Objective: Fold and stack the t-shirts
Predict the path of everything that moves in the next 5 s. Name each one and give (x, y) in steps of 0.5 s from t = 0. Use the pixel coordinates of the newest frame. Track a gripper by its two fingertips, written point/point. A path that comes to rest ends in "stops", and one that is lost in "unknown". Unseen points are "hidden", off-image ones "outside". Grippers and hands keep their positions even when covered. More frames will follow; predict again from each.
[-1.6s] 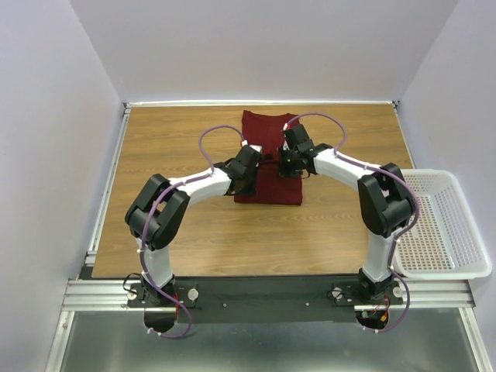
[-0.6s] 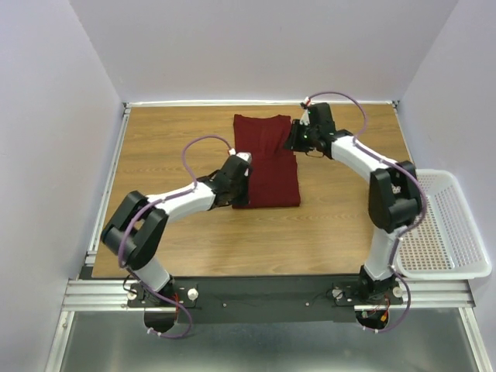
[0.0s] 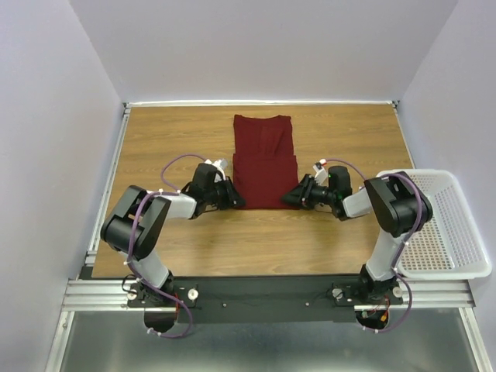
robot's left gripper: (244, 202)/(245, 201) (235, 199)/(236, 198) (239, 195)/(241, 194) (242, 172)/(244, 171) (241, 159)/(242, 158) (232, 158)/(234, 156) (203, 167)/(219, 163) (203, 187)/(221, 186) (213, 194)/(231, 193) (225, 198)/(240, 199) (228, 206)/(241, 208)
robot's right gripper: (281, 198)/(284, 201) (281, 191)/(283, 195) (252, 202)/(255, 206) (265, 164)/(266, 167) (280, 152)/(281, 158) (288, 149)/(292, 155) (297, 183)/(306, 186) (290, 205)/(299, 206) (294, 204)/(298, 205) stops

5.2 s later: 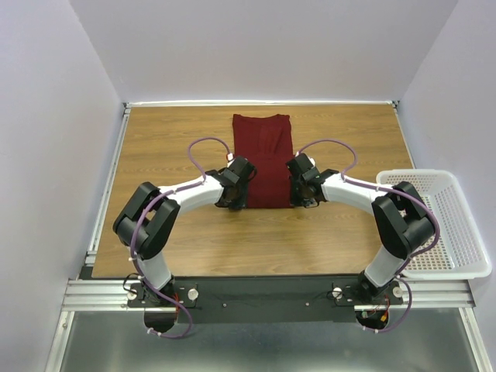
dark red t-shirt: (263, 162) (263, 162) (263, 162) (264, 166) (261, 213) (259, 214) (254, 196) (250, 190) (247, 181) (244, 172) (242, 165)
robot's left gripper: (230, 206)/(241, 207) (230, 204)/(242, 205) (231, 205)/(241, 206) (239, 207)/(239, 207) (244, 271)/(244, 271) (235, 233)/(235, 233) (227, 206)/(227, 206) (223, 195)/(223, 195) (216, 179)/(216, 179) (209, 175)/(209, 175) (209, 155)/(209, 155)
robot's right gripper: (294, 204)/(294, 204) (294, 204)/(294, 204) (294, 204)/(294, 204) (295, 206)/(295, 206) (304, 247)/(304, 247) (295, 209)/(295, 209) (284, 173)/(284, 173) (278, 167)/(278, 167) (273, 151)/(273, 151) (264, 151)/(264, 151) (263, 143)/(263, 143)

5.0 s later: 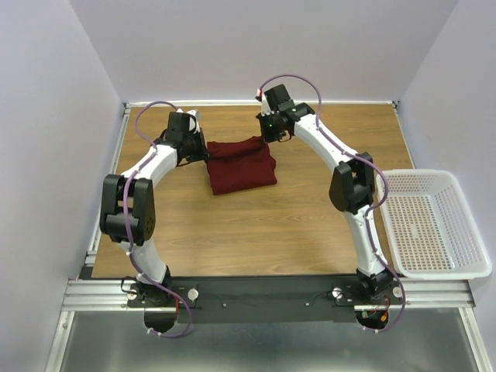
dark red t-shirt: (242, 165) (243, 168) (245, 177) (254, 213) (254, 207) (253, 186) (255, 178) (257, 174) (259, 172) (264, 173) (269, 171)
robot's left gripper: (209, 155)/(209, 155) (210, 154)/(210, 154) (223, 208)/(223, 208) (233, 265)/(233, 265) (232, 218)/(232, 218) (223, 167)/(223, 167) (232, 154)/(232, 154) (247, 141)/(247, 141) (248, 152)/(248, 152) (252, 150)/(252, 150) (249, 148)/(251, 149)
robot's right gripper: (263, 143)/(263, 143) (270, 153)/(270, 153) (285, 197)/(285, 197) (300, 261)/(300, 261) (282, 210)/(282, 210) (279, 171)/(279, 171) (283, 172)/(283, 172) (284, 175)/(284, 175) (286, 173)/(286, 173) (296, 173)/(296, 173) (303, 168)/(306, 169)

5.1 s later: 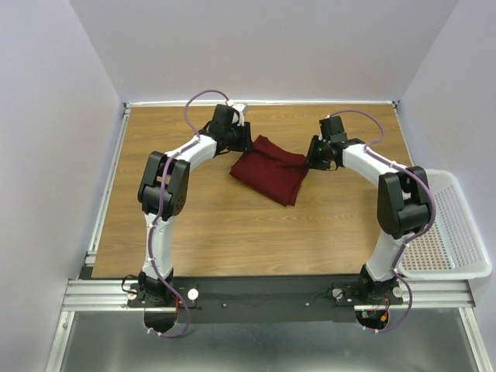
robot's left gripper: (243, 146)/(252, 147) (250, 138)/(252, 138) (263, 156)/(264, 156) (259, 142)/(261, 142) (249, 140)/(251, 140) (254, 156)/(257, 156) (246, 180)/(247, 179) (227, 157)/(229, 157) (221, 168)/(223, 167) (247, 147)/(249, 146) (241, 148)/(243, 147)
robot's right gripper: (304, 164)/(310, 166) (296, 157)/(301, 159) (288, 166)/(292, 167) (299, 157)/(302, 159) (299, 152)/(302, 154) (270, 173)/(273, 176) (284, 183)/(287, 187) (260, 168)/(262, 171) (249, 176)/(253, 181) (278, 140)/(281, 145) (288, 148)/(291, 153)

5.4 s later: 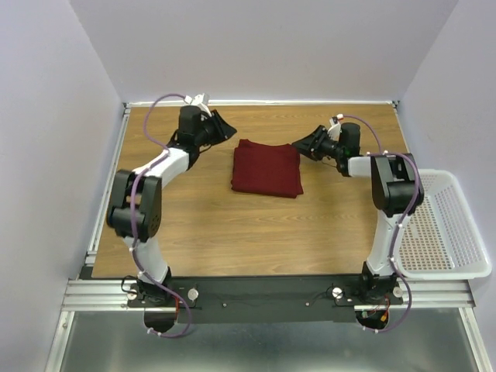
dark red t-shirt: (267, 169) (267, 169) (267, 168) (297, 158) (343, 146) (383, 145) (393, 145) stops
robot's left gripper: (228, 131)/(234, 129) (171, 116)/(194, 111) (154, 144)/(181, 137) (155, 143)/(183, 137) (160, 149)/(189, 144) (163, 152)/(191, 148) (167, 155)/(195, 152) (162, 151)/(191, 147) (135, 157)/(165, 149) (122, 171)/(150, 163) (136, 181)/(162, 173)
robot's right gripper: (292, 145)/(296, 150) (301, 160)/(308, 164) (287, 172)/(296, 175) (303, 165)/(303, 165) (369, 140)/(369, 140) (408, 149)/(408, 149) (415, 143)/(425, 143) (405, 108)/(422, 113) (429, 108)/(462, 123) (420, 159)/(453, 171) (401, 164)/(432, 173)

